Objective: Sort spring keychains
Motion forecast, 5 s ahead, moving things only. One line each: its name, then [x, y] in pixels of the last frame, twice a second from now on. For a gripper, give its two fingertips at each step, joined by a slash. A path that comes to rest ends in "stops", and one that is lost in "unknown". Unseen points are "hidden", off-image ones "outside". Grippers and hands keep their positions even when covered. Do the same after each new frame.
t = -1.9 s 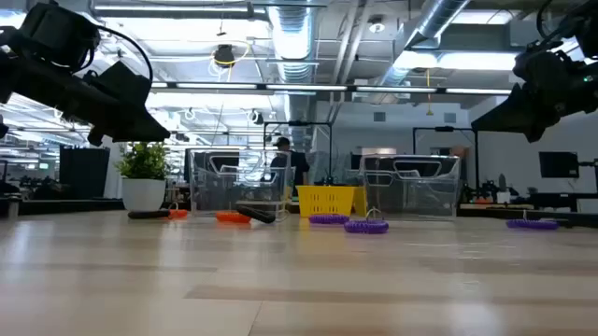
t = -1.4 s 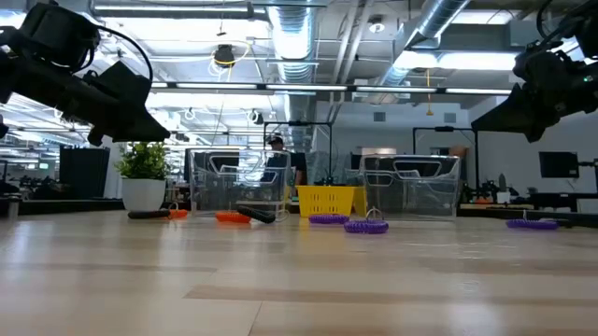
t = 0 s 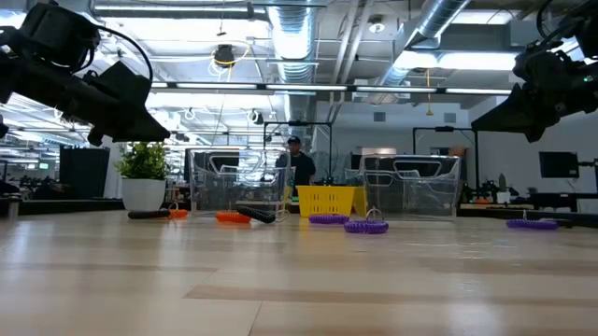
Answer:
robot's left gripper: [165, 140]/[170, 137] [165, 140]/[170, 137] [165, 140]/[170, 137] [167, 135]/[172, 132] [180, 114]/[183, 107] [205, 70]/[205, 61] [213, 80]/[212, 71] stops
robot's right gripper: [471, 128]/[471, 128] [471, 128]/[471, 128] [471, 128]/[471, 128] [471, 128]/[471, 128] [461, 75]/[461, 75] [461, 43]/[461, 43] [471, 117]/[471, 117] [494, 173]/[494, 173] [517, 199]/[517, 199] [530, 217]/[530, 217] [522, 217]/[527, 216]

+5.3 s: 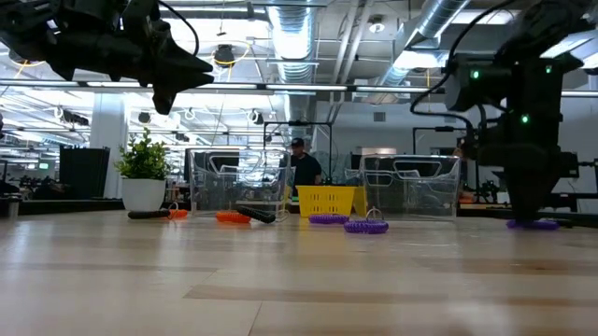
purple spring keychain: [533, 223] [534, 224] [542, 217] [486, 141] [438, 85] [420, 112] [403, 140] [395, 162] [397, 189] [395, 203] [392, 213]
robot's right gripper: [522, 228]/[527, 226] [528, 236]/[532, 235] [522, 211]/[523, 213] [467, 125]/[467, 126] [421, 54]/[421, 55] [392, 77]/[393, 78] [391, 135]/[392, 136] [381, 156]/[382, 156] [384, 189]/[385, 189] [388, 190]/[392, 190] [375, 157]/[379, 158]

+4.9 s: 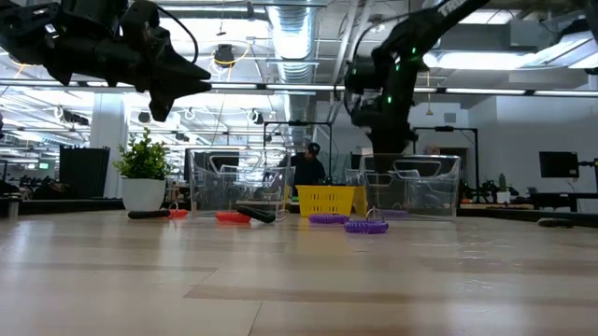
purple spring keychain: [366, 226] [366, 226] [366, 226] [366, 226] [366, 226] [366, 225] [365, 225] [365, 225] [365, 225] [370, 224] [361, 194]
robot's left gripper: [211, 87]/[210, 78] [208, 75]/[205, 64] [205, 66]/[204, 53] [197, 76]/[197, 60] [186, 101]/[183, 86] [175, 101]/[171, 87] stops
robot's right gripper: [377, 170]/[382, 170] [374, 97]/[375, 99] [376, 66]/[373, 70] [382, 138]/[376, 139] [387, 212]/[380, 209] [372, 209]/[367, 205] [370, 210]/[365, 207] [371, 210]/[365, 208] [376, 219]/[370, 216] [378, 219]/[377, 219] [382, 185]/[382, 185]

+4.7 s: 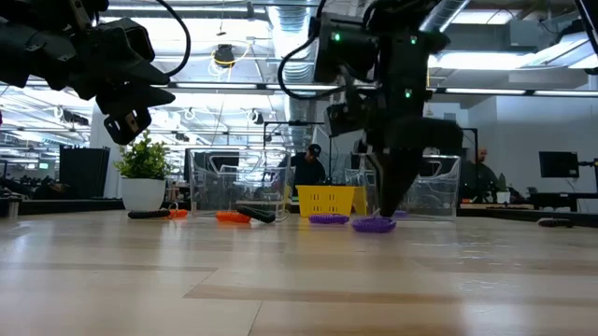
purple spring keychain: [374, 224] [353, 175] [360, 117] [367, 59] [388, 122] [392, 162] [388, 187] [394, 209] stops
robot's right gripper: [386, 215]/[385, 215] [373, 154]/[373, 154] [362, 66]/[362, 66] [381, 50]/[381, 50] [408, 104]/[408, 104] [401, 158]/[401, 158] [398, 169]/[400, 169] [402, 161]/[407, 162] [380, 64]/[381, 66] [337, 79]/[337, 80] [333, 181]/[332, 180]

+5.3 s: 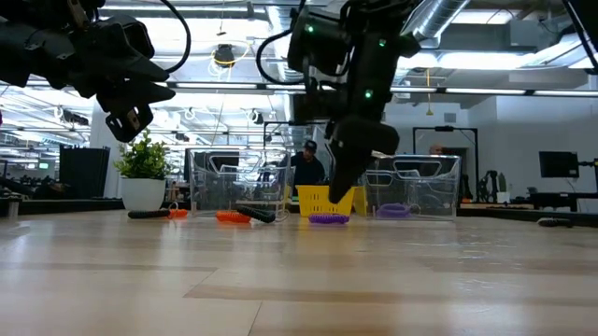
purple spring keychain: [329, 219] [329, 219] [329, 219] [329, 219] [329, 219] [331, 219] [338, 220] [328, 165] [334, 64] [368, 30] [384, 62]
robot's right gripper: [332, 201]/[331, 199] [325, 214]/[324, 212] [325, 223]/[325, 220] [322, 207]/[322, 204] [326, 214]/[324, 212] [328, 227]/[328, 225] [334, 229]/[334, 229] [313, 161]/[313, 161] [328, 41]/[328, 42] [361, 22]/[361, 22] [379, 57]/[379, 57]

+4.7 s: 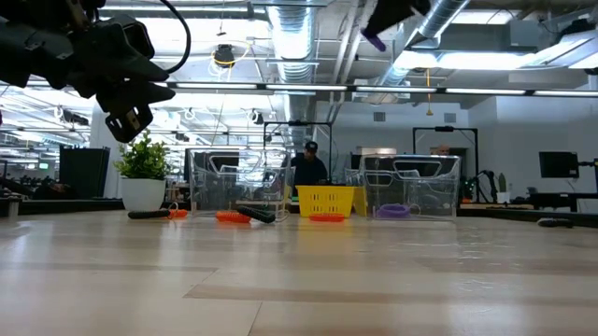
purple spring keychain: [375, 41] [390, 76] [389, 146] [390, 188] [392, 188] [389, 202] [387, 212] stops
robot's right gripper: [368, 37]/[368, 37] [380, 73]/[380, 73] [376, 156]/[376, 156] [375, 181]/[375, 181] [381, 183]/[382, 183] [380, 183]/[384, 183] [381, 183]/[385, 183] [391, 150]/[394, 151] [438, 90]/[441, 90] [491, 83]/[497, 84] [543, 166]/[550, 167]

